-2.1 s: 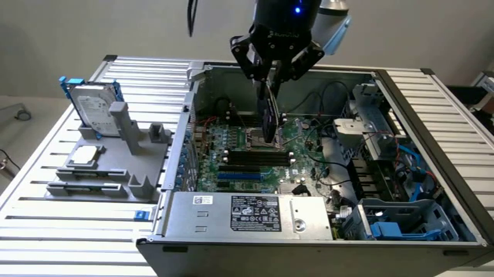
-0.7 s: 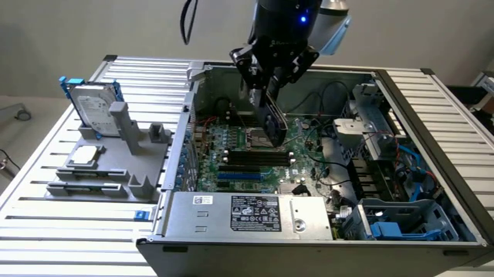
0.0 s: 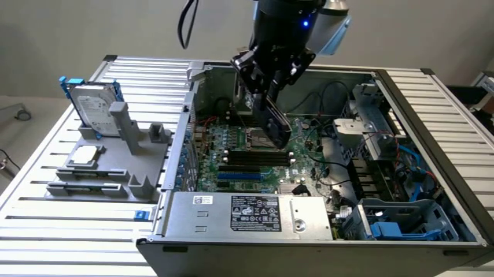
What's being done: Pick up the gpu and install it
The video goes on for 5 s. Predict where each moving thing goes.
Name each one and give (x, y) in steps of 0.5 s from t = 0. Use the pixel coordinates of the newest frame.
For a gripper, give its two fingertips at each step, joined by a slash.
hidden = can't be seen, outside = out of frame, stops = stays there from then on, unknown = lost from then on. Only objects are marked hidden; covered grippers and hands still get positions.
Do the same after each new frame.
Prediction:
gripper: (268, 104)/(259, 106) (267, 106)/(259, 109) (267, 108)/(260, 111) (267, 109)/(260, 113) (268, 111)/(262, 115) stops

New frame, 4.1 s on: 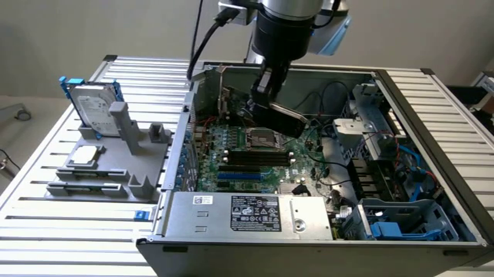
graphics card with black cooler: (261, 113) (260, 115) (260, 117) (259, 119) (258, 121) (257, 124) (257, 126) (256, 129) (255, 131) (254, 133) (253, 135)
gripper: (267, 107)/(264, 113) (266, 108)/(263, 114) (264, 110)/(263, 117) (263, 113)/(262, 120) (263, 116)/(262, 123) (262, 119)/(262, 126) (262, 121)/(262, 128) (261, 124)/(261, 131) (259, 126)/(259, 133) (258, 128)/(259, 135) (257, 130)/(257, 137)

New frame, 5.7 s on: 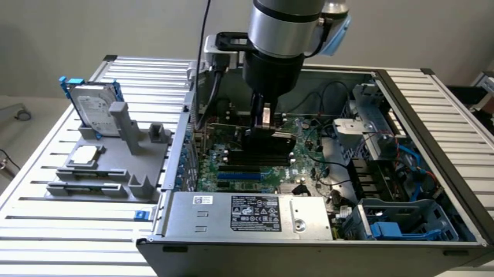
graphics card with black cooler: (251, 138) (250, 139) (250, 142) (247, 146) (245, 149) (242, 151) (241, 152) (241, 154) stops
gripper: (255, 133)/(255, 140) (253, 135)/(254, 143) (255, 137)/(256, 145) (251, 139)/(251, 146) (250, 141)/(250, 149) (247, 145)/(247, 152) (246, 146)/(246, 153) (246, 148)/(246, 155) stops

